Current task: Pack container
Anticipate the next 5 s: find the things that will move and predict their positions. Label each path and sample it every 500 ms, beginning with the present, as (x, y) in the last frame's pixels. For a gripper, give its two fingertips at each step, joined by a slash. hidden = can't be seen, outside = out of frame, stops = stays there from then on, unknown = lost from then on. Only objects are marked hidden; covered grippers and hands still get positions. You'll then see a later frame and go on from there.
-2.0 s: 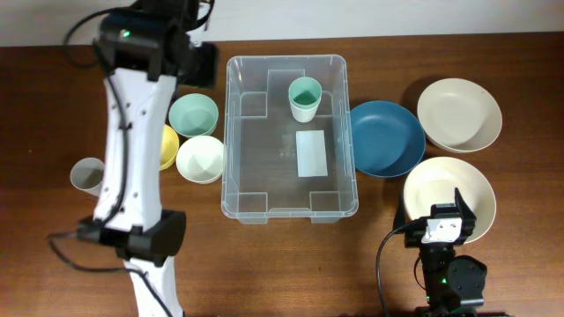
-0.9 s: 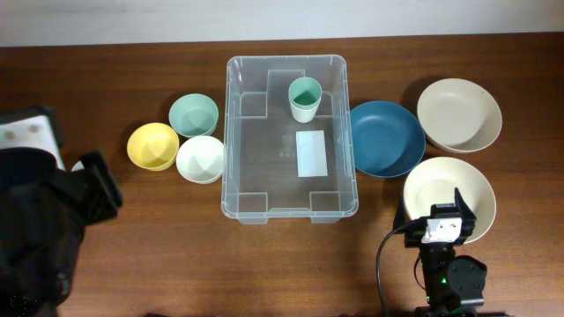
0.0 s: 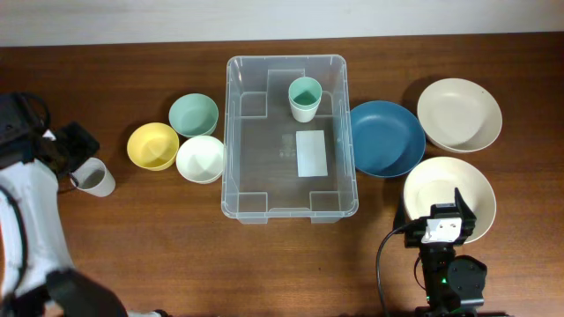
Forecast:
grey cup: (92, 177) (92, 177) hidden hidden hidden (240, 16) (293, 51) (304, 78) (303, 92) stops
robot's left gripper: (59, 176)/(91, 147) (88, 173)/(115, 150) (102, 170)/(109, 164) (97, 157)/(97, 157) (152, 17)/(152, 17) (255, 25)/(255, 25) (299, 59)/(299, 59) (309, 80)/(309, 80) (304, 84)/(314, 90) (291, 60)/(307, 69) (176, 71)/(203, 73)

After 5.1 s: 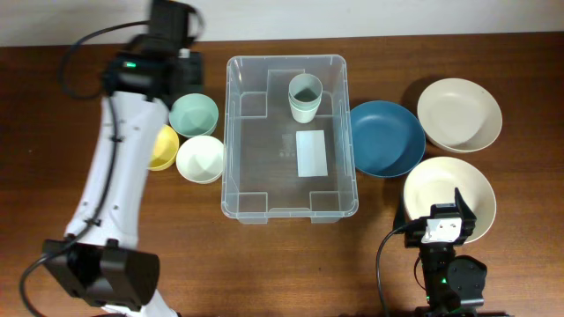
small green bowl: (193, 115) (193, 115) (193, 115) (193, 115) (191, 112) (184, 80) (228, 78) (257, 94) (264, 106) (262, 114) (256, 117)
robot's left gripper: (157, 73)/(186, 73) (151, 94)/(170, 92) (167, 109)/(184, 109) (171, 113)/(186, 113) (175, 114)/(175, 114) (153, 83)/(153, 83) (206, 74)/(206, 74) (236, 91)/(236, 91) (243, 100)/(243, 100) (242, 104)/(244, 104) (228, 92)/(255, 95)

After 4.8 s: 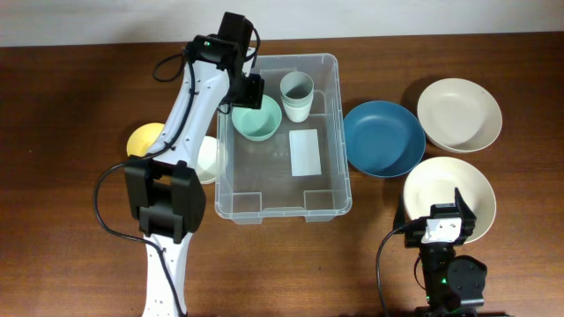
small yellow bowl: (153, 146) (153, 146) (153, 146) (153, 146) (153, 146) (153, 146) (152, 136) (153, 102) (233, 82) (254, 80) (257, 113)
robot's left gripper: (229, 99)/(256, 102) (226, 70)/(255, 72) (147, 91)/(177, 86) (121, 102)/(150, 92) (131, 125)/(157, 112) (131, 161)/(151, 148) (141, 160)/(141, 160) (134, 111)/(134, 111) (218, 92)/(218, 92) (235, 87)/(236, 87) (212, 79)/(255, 74)

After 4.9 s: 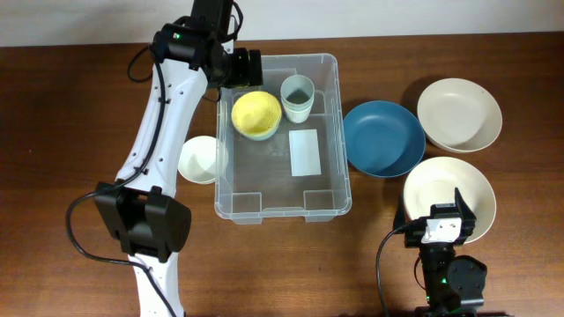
small white bowl: (201, 159) (201, 159) (201, 159) (201, 159) (166, 143) (201, 91) (257, 90) (265, 94) (261, 102) (258, 113) (258, 113)
robot's left gripper: (214, 79)/(257, 75) (172, 98)/(215, 87) (151, 130)/(189, 119) (175, 167)/(192, 162) (152, 160)/(152, 160) (176, 89)/(176, 89) (243, 97)/(243, 97) (240, 89)/(240, 89) (227, 95)/(254, 92) (194, 82)/(224, 75) (111, 102)/(152, 83)

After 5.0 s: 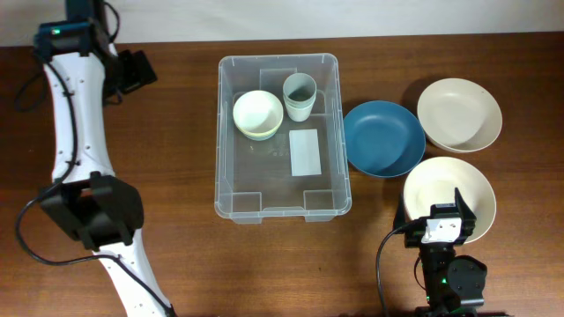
robot's right gripper: (402, 194)/(451, 190) (403, 193)/(452, 190) (432, 176)/(488, 183) (496, 110)/(556, 127) outside (518, 126)/(537, 147) (477, 112)/(509, 128) (488, 120)/(519, 141) (476, 131)/(505, 151) (480, 135)/(497, 147) (480, 136)/(496, 147)

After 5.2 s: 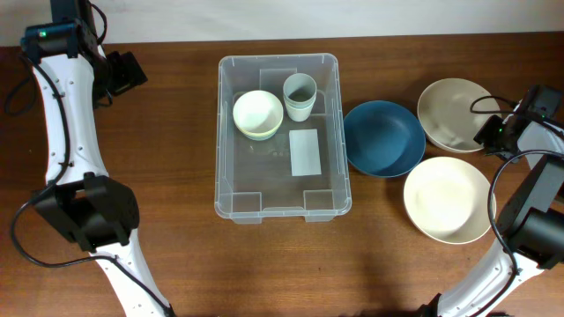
large beige bowl: (459, 115) (460, 115) (473, 119) (478, 121) (479, 122) (479, 122) (479, 122) (472, 117) (494, 93) (428, 72) (329, 92)
robot's right gripper: (480, 136)/(496, 147) (490, 138)/(490, 138) (517, 131)/(517, 131) outside (515, 108)/(550, 131) (492, 133)/(521, 153) (500, 134)/(508, 140) (503, 132)/(503, 132) (515, 99)/(515, 99) (488, 56)/(488, 56) (353, 83)/(353, 83)

